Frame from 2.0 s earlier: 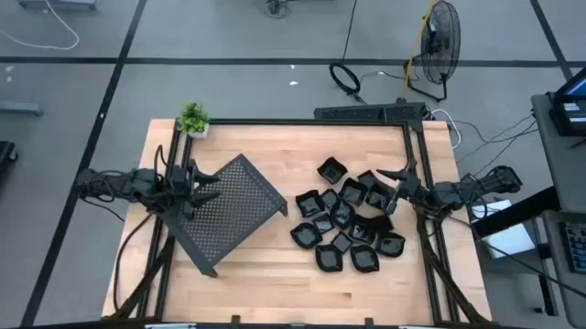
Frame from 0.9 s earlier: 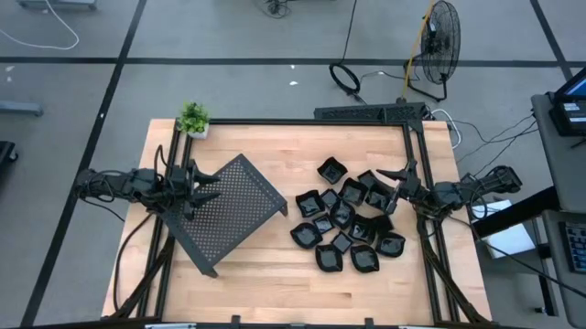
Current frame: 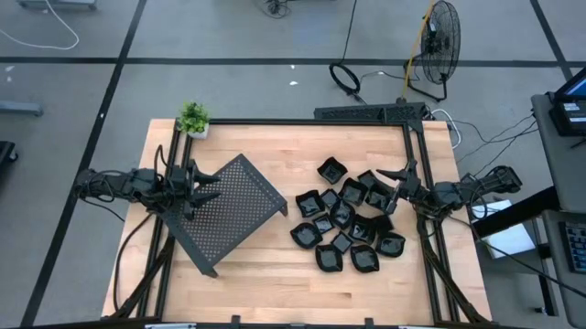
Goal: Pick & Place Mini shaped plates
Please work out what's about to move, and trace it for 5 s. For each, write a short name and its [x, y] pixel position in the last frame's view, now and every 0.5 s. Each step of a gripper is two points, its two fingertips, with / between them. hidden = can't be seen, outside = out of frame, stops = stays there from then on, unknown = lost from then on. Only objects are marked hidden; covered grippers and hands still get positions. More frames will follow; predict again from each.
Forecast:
robot's right gripper: [372, 179]/[375, 173] [372, 179]/[375, 173] [372, 179]/[375, 173] [372, 179]/[375, 173] [372, 179]/[375, 173] [374, 176]/[376, 171] [376, 173]/[378, 169] [374, 171]/[383, 160] [385, 194]/[396, 189] [386, 188]/[396, 181] [380, 191]/[389, 184]

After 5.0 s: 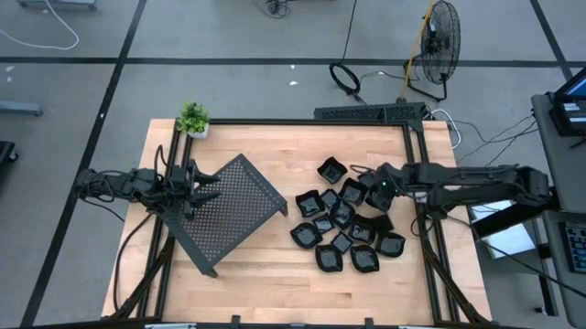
black curved mini bowl: [380, 196] [380, 196] [373, 194] [366, 192] [344, 171] [331, 152] [327, 143] [321, 143] [309, 145] [305, 145] [304, 147]
black curved mini bowl: [353, 192] [353, 192] [347, 188] [342, 184] stops
robot's left gripper: [220, 180]/[219, 194] [220, 180]/[219, 194] [220, 180]/[219, 194] [220, 180]/[219, 194] [220, 180]/[219, 194] [217, 170]/[219, 184] [208, 153]/[211, 164] [218, 153]/[224, 160] [251, 145]/[261, 157] [293, 146]/[300, 158] [294, 138]/[300, 149]
robot's right gripper: [380, 191]/[389, 184] [382, 191]/[387, 187] [383, 191]/[383, 191] [376, 184]/[376, 184] [351, 162]/[351, 162] [340, 145]/[340, 145] [339, 140]/[339, 140] [339, 140]/[339, 140] [320, 143]/[320, 143] stops

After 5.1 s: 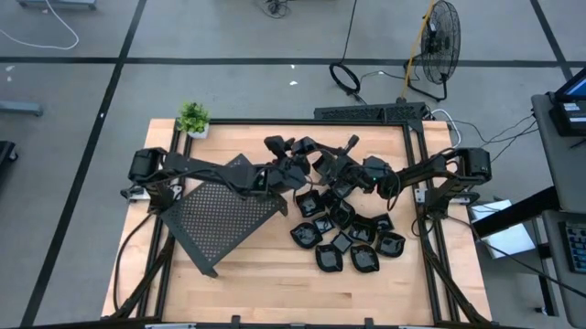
black curved mini bowl: [304, 147] [299, 146] [294, 145] [266, 138] [218, 193] [199, 215] [193, 216] stops
robot's left gripper: [295, 138]/[301, 149] [299, 143]/[300, 146] [293, 139]/[293, 139] [255, 127]/[256, 127] [210, 186]/[211, 186] [189, 208]/[189, 208] [182, 212]/[184, 213] [173, 214]/[185, 219] [195, 159]/[203, 168] [202, 138]/[214, 148] [214, 143]/[227, 154]
robot's right gripper: [317, 144]/[317, 144] [314, 148]/[314, 148] [312, 153]/[313, 150] [310, 158]/[319, 145] [311, 157]/[319, 145] [311, 157]/[319, 145] [310, 157]/[319, 145] [310, 157]/[319, 145] [309, 164]/[316, 151] [335, 170]/[342, 159] [346, 174]/[353, 164]

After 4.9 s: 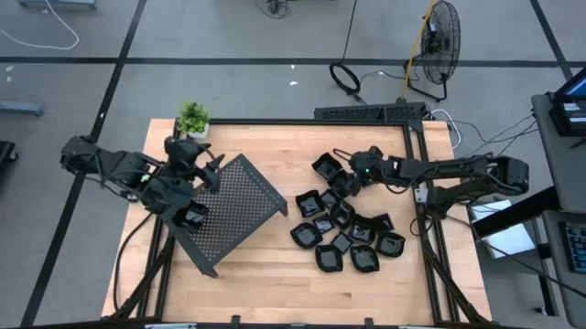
black curved mini bowl: [342, 184] [342, 184] [342, 183] [344, 170] [337, 154] [327, 153] [325, 156] [325, 157] [326, 158] [326, 159] [311, 156]
robot's left gripper: [213, 144]/[225, 154] [216, 144]/[229, 154] [216, 143]/[229, 153] [216, 143]/[229, 153] [234, 146]/[246, 158] [280, 152]/[291, 165] [303, 146]/[313, 160] [315, 146]/[321, 162] [315, 143]/[322, 157] [317, 144]/[322, 153] [315, 146]/[315, 146]
robot's right gripper: [345, 173]/[352, 163] [346, 180]/[352, 170] [348, 177]/[350, 174] [349, 167]/[349, 167] [343, 143]/[343, 143] [339, 147]/[339, 147] [337, 151]/[337, 150] [337, 150]/[337, 150] [336, 152]/[336, 152] [335, 152]/[335, 152] [333, 156]/[334, 155]

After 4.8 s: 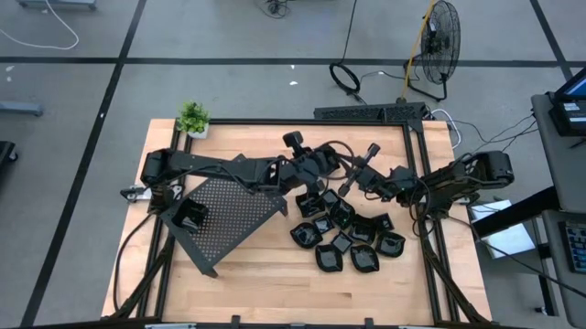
black curved mini bowl: [325, 158] [290, 154] [250, 169] [223, 196] [212, 213] [209, 217] [222, 224] [185, 144] [183, 150] [196, 198] [201, 208]
robot's left gripper: [319, 147]/[320, 148] [290, 136]/[290, 136] [229, 172]/[229, 172] [210, 190]/[210, 191] [195, 220]/[195, 220] [207, 206]/[207, 206] [220, 205]/[220, 205] [185, 127]/[185, 127] [183, 143]/[183, 143] [192, 197]/[192, 197] [191, 203]/[191, 203]

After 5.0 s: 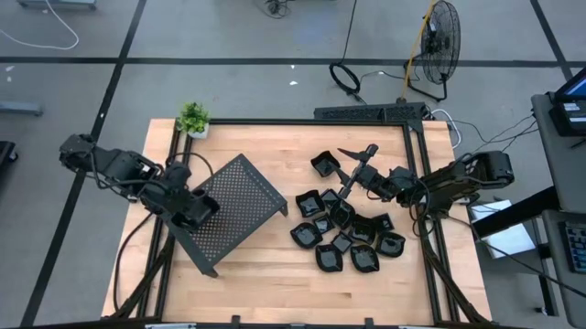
black curved mini bowl: [190, 216] [190, 216] [190, 216] [187, 215] hidden hidden hidden hidden [230, 159] stops
black curved mini bowl: [201, 208] [197, 214] [193, 220] [190, 223] [194, 218] [198, 212] [202, 215] [206, 220] [208, 223] [203, 218] [205, 218]
robot's left gripper: [191, 203]/[191, 203] [187, 210]/[187, 210] [179, 221]/[179, 221] [174, 227]/[174, 227] [181, 230]/[181, 230] [192, 205]/[192, 205] [194, 205]/[194, 205] [194, 207]/[194, 207] [198, 217]/[198, 217] [191, 214]/[196, 218] [192, 209]/[202, 217]

